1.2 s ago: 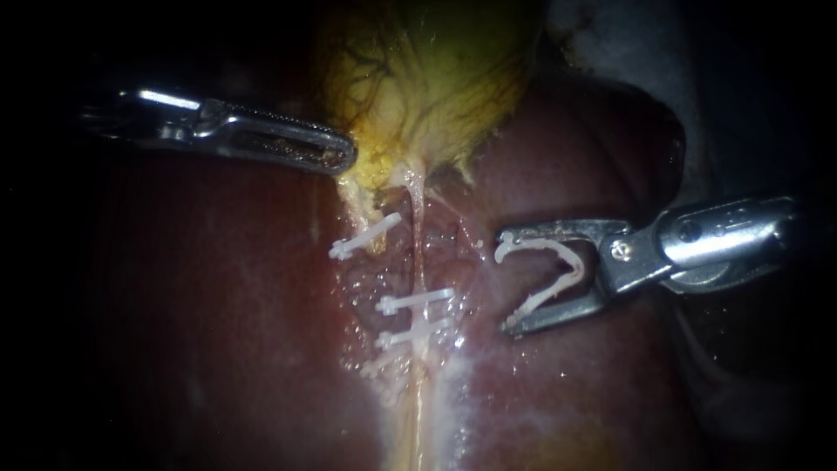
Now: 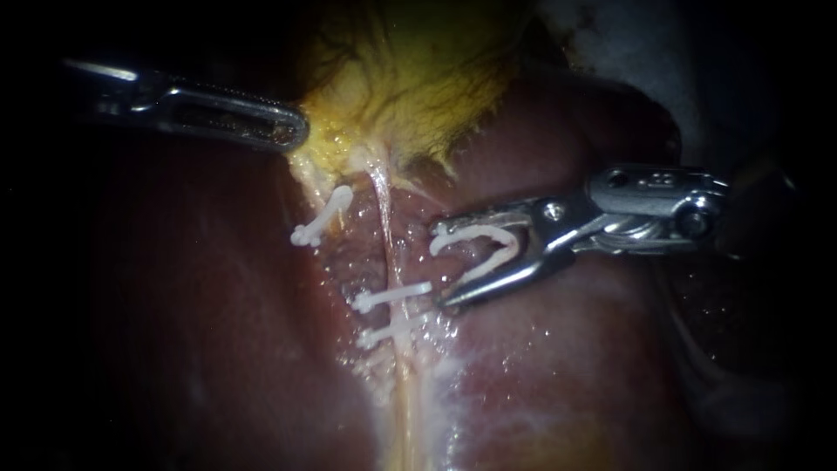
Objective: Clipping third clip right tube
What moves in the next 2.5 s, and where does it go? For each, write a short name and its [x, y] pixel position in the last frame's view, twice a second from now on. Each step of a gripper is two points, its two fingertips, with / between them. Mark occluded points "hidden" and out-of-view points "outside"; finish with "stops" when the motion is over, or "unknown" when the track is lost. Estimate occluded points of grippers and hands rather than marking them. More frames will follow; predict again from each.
white surgical clip: [479, 258] [445, 247] [411, 236] [395, 231] [391, 229] [387, 228]
right gripper: [433, 225]/[441, 305] [399, 220]/[405, 286] [364, 215]/[370, 268] [348, 217]/[353, 257] [342, 225]/[348, 252] [337, 232]/[344, 247]

